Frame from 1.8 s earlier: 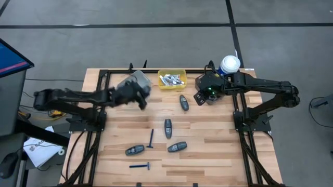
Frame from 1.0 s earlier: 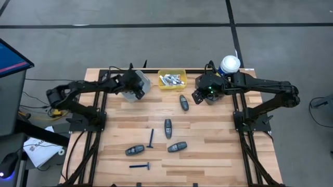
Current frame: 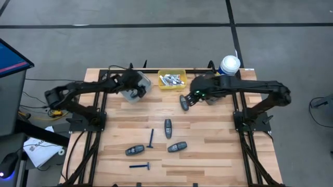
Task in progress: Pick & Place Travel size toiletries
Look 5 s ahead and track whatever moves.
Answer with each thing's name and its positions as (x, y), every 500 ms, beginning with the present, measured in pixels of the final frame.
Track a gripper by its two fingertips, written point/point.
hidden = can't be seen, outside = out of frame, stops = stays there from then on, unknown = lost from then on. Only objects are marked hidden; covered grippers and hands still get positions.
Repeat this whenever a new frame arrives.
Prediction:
dark gray deodorant bottle: (184, 103) hidden (184, 103) (184, 103) (175, 90) (166, 76) (162, 72) (159, 72) (152, 87) (138, 110) (138, 110)
robot's left gripper: (140, 81)/(145, 87) (131, 69)/(138, 74) (130, 69)/(136, 74) (130, 69)/(136, 74) (134, 72)/(139, 77) (138, 68)/(139, 74) (147, 67)/(145, 72) (153, 68)/(150, 73) (158, 67)/(155, 72) (161, 83)/(159, 91) (144, 104)/(144, 114)
robot's right gripper: (190, 96)/(197, 93) (184, 108)/(190, 104) (182, 109)/(189, 105) (182, 110)/(186, 107) (178, 107)/(183, 104) (164, 87)/(168, 84) (161, 84)/(164, 81) (161, 84)/(163, 80) (161, 82)/(162, 80) (168, 93)/(169, 92) (171, 100)/(174, 94)

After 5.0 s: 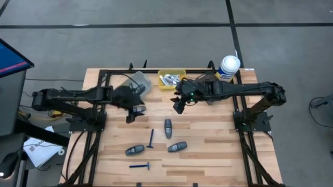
dark gray deodorant bottle: (138, 110) (138, 110) (138, 110) (137, 110) (133, 115) (131, 116) (130, 118) (130, 118) (129, 119) (131, 117) (138, 101)
robot's left gripper: (144, 104)/(144, 114) (143, 107)/(143, 116) (140, 107)/(142, 115) (139, 110)/(141, 117) (139, 114)/(140, 118) (140, 115)/(141, 115) (133, 113)/(135, 120) (130, 114)/(132, 124) (130, 117)/(132, 122) (133, 117)/(135, 122) (141, 98)/(144, 103)

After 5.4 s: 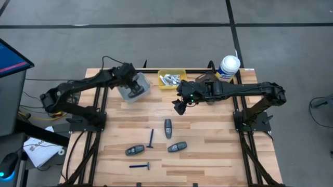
dark gray deodorant bottle: (131, 81) (134, 83) (137, 85) stops
dark gray deodorant bottle: (135, 150) (135, 150) (135, 150) (135, 150) (135, 150) (135, 150) (135, 150) (135, 149) (137, 133) (139, 96) (133, 92)
robot's left gripper: (132, 78)/(136, 82) (133, 79)/(137, 83) (134, 77)/(140, 82) (138, 90)/(141, 97) (136, 128)/(135, 138) (135, 140)/(135, 150) (137, 145)/(138, 154) (137, 144)/(138, 152) (138, 130)/(140, 137) (140, 94)/(144, 100) (127, 78)/(132, 80)

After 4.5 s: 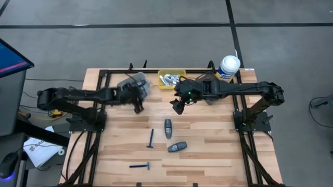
dark gray deodorant bottle: (139, 96) (133, 92) (126, 88) (126, 90) stops
robot's left gripper: (140, 94)/(144, 100) (127, 78)/(132, 80) (122, 81)/(128, 81) (124, 84)/(130, 85) (124, 86)/(130, 87) (124, 87)/(133, 89) (134, 84)/(142, 88) (154, 104)/(156, 113) (166, 118)/(162, 128) (171, 123)/(165, 132) (170, 119)/(165, 127)
robot's right gripper: (170, 102)/(174, 96) (170, 99)/(175, 92) (170, 99)/(174, 93) (170, 100)/(174, 93) (170, 99)/(174, 92) (170, 98)/(175, 91) (171, 97)/(175, 91) (168, 100)/(172, 93) (162, 97)/(165, 90) (160, 98)/(162, 92) (159, 98)/(162, 91)

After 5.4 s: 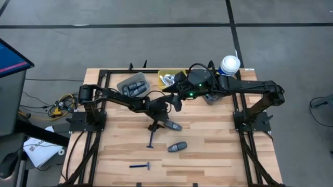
dark gray deodorant bottle: (173, 125) (173, 125) (174, 125) (174, 125) (162, 111) (151, 96) (142, 85) (139, 85) stops
robot's left gripper: (168, 120)/(164, 128) (173, 119)/(169, 128) (173, 121)/(170, 129) (174, 122)/(171, 129) (173, 121)/(171, 127) (163, 104)/(164, 110) (136, 85)/(141, 89) (132, 84)/(137, 86) (136, 83)/(142, 85) (139, 81)/(147, 83) (127, 70)/(128, 76)
robot's right gripper: (160, 98)/(162, 91) (160, 100)/(163, 93) (161, 102)/(163, 95) (161, 103)/(164, 95) (162, 104)/(163, 97) (162, 103)/(164, 95) (163, 96)/(164, 89) (164, 93)/(165, 86) (163, 93)/(165, 87) (168, 102)/(170, 95) (171, 135)/(171, 126)

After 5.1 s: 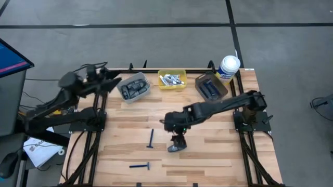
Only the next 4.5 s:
dark gray deodorant bottle: (177, 147) (177, 147) (177, 147) (187, 145) (188, 143) (188, 143) (189, 143) (174, 127) (151, 97) (142, 81)
robot's left gripper: (123, 71)/(123, 78) (122, 97)/(113, 108) (136, 112)/(127, 122) (132, 107)/(124, 118) (132, 107)/(123, 117) (132, 107)/(123, 117) (132, 106)/(124, 116) (131, 99)/(124, 111) (120, 87)/(115, 100) (115, 82)/(112, 95)
robot's right gripper: (171, 139)/(171, 130) (178, 148)/(177, 139) (178, 150)/(176, 139) (181, 152)/(180, 142) (180, 150)/(179, 142) (187, 148)/(186, 140) (189, 149)/(189, 142) (175, 139)/(175, 132) (146, 104)/(149, 98) (136, 82)/(140, 77)

